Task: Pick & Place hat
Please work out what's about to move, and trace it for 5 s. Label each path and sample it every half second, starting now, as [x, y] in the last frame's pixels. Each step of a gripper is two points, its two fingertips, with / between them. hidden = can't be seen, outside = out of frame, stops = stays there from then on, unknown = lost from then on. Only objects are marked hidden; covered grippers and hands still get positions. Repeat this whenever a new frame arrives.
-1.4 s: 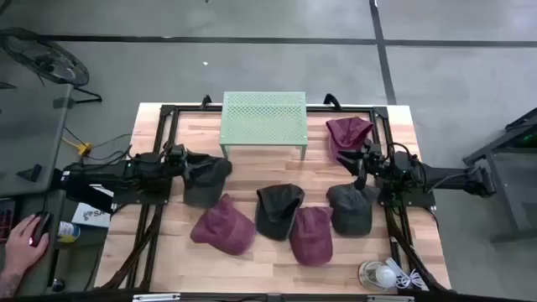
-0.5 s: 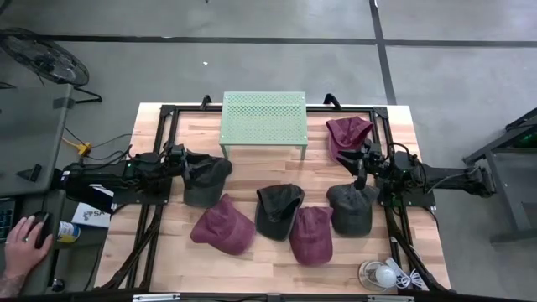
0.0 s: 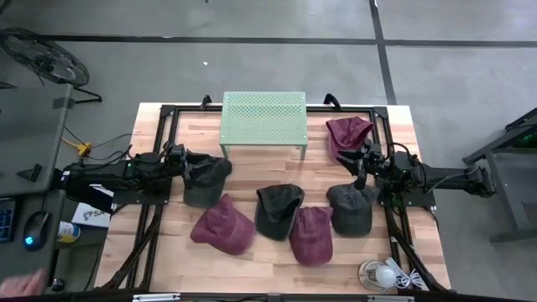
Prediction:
robot's right gripper: [336, 157]/[337, 152] [336, 157]/[337, 152] [336, 157]/[337, 152] [336, 157]/[337, 152] [336, 157]/[337, 152] [336, 157]/[337, 152] [336, 158]/[337, 153] [336, 156]/[337, 151] [349, 137]/[354, 134] [363, 138]/[370, 137] [369, 148]/[376, 148]

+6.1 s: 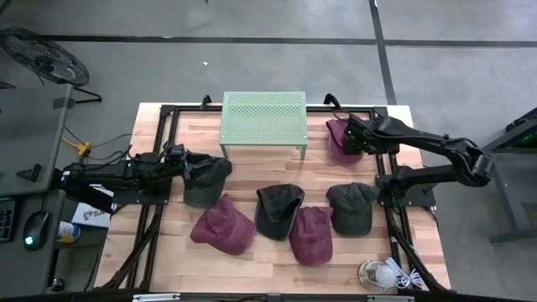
maroon baseball cap: [347, 139] [347, 139] [347, 139] [346, 141] [348, 143] [352, 139] [352, 136] [354, 134] [356, 132] stops
robot's right gripper: [360, 149]/[372, 149] [356, 150]/[369, 150] [359, 149]/[366, 149] [364, 148]/[364, 148] [369, 146]/[369, 146] [375, 145]/[375, 145] [376, 142]/[377, 142] [378, 140]/[379, 140] stops

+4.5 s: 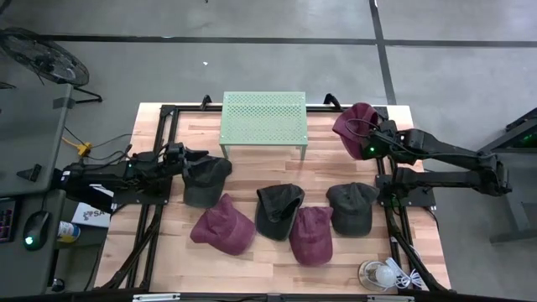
maroon baseball cap: [357, 130] [357, 130] [357, 130] [357, 126] [347, 118] [335, 108] [309, 117] [288, 153] [285, 152] [284, 157] [282, 159]
robot's left gripper: [208, 153]/[211, 161] [208, 153]/[210, 160] [207, 150]/[209, 158] [201, 136]/[206, 143] [211, 136]/[216, 144] [230, 134]/[236, 143] [241, 131]/[248, 143] [250, 145]/[253, 160] [245, 128]/[249, 138] [251, 133]/[252, 138] [258, 136]/[258, 142]
robot's right gripper: [381, 138]/[382, 138] [381, 138]/[381, 138] [381, 138]/[381, 138] [382, 135]/[382, 135] [378, 125]/[378, 125] [361, 115]/[361, 115] [334, 120]/[334, 120] [313, 146]/[313, 146] [311, 146]/[311, 145] [311, 148]/[311, 148] [307, 151]/[307, 151]

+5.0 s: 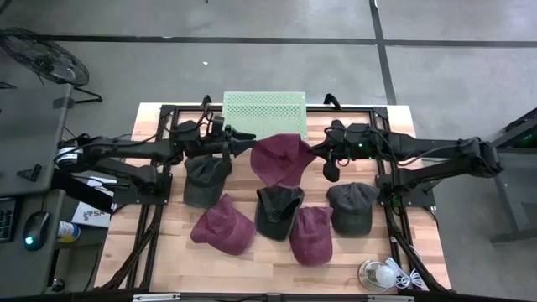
maroon baseball cap: [282, 159] [281, 158] [280, 158] [276, 164] [270, 176] [262, 198] [261, 207] [263, 210] [265, 211] [268, 214] [264, 211]
robot's left gripper: [257, 136]/[257, 142] [260, 143]/[262, 148] [260, 147]/[261, 148] [261, 141]/[261, 142] [259, 164]/[258, 165] [258, 183]/[258, 184] [258, 190]/[257, 191] [259, 191]/[258, 192] [262, 192]/[261, 193] [267, 193]/[267, 194] [268, 192]/[267, 194]
robot's right gripper: [307, 151]/[307, 150] [306, 149]/[306, 149] [306, 148]/[307, 148] [313, 143]/[314, 140] [313, 160]/[313, 157] [293, 176]/[292, 172] [278, 188]/[275, 175] [267, 200]/[261, 182] [262, 206]/[254, 190] [264, 209]/[257, 198] [259, 199]/[259, 199]

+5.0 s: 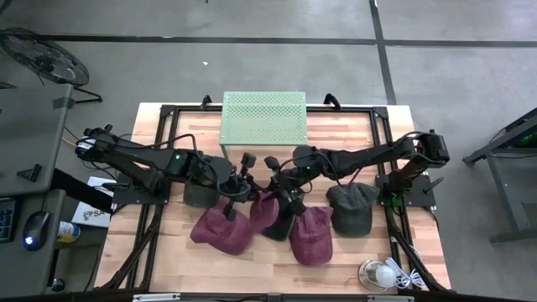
maroon baseball cap: [264, 211] [263, 192] [261, 169] [269, 128] [283, 111] stops
robot's left gripper: [268, 192]/[267, 194] [265, 177]/[263, 185] [236, 153]/[237, 163] [209, 145]/[213, 154] [202, 139]/[208, 147] stops
robot's right gripper: [259, 199]/[259, 199] [258, 187]/[258, 186] [263, 157]/[263, 157] [278, 114]/[278, 114] [288, 99]/[288, 99] [282, 99]/[282, 99] [278, 100]/[278, 100] [283, 101]/[283, 101] [284, 101]/[284, 101] [284, 100]/[284, 100] [280, 103]/[280, 103]

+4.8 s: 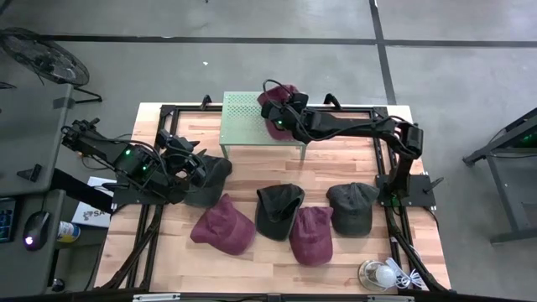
robot's left gripper: [200, 142]/[206, 149] [199, 141]/[206, 148] [200, 143]/[206, 150] [200, 144]/[206, 151] [199, 144]/[206, 151] [204, 149]/[210, 156] [210, 155]/[216, 162] [221, 164]/[227, 171] [233, 175]/[238, 181] stops
robot's right gripper: [282, 101]/[282, 101] [280, 102]/[280, 102] [280, 99]/[284, 99] [279, 97]/[289, 94] [313, 131]/[320, 121] [322, 174]/[323, 162] [313, 194]/[312, 184] [305, 196]/[303, 187] [299, 201]/[297, 192] [297, 205]/[297, 204] [294, 196]/[294, 196]

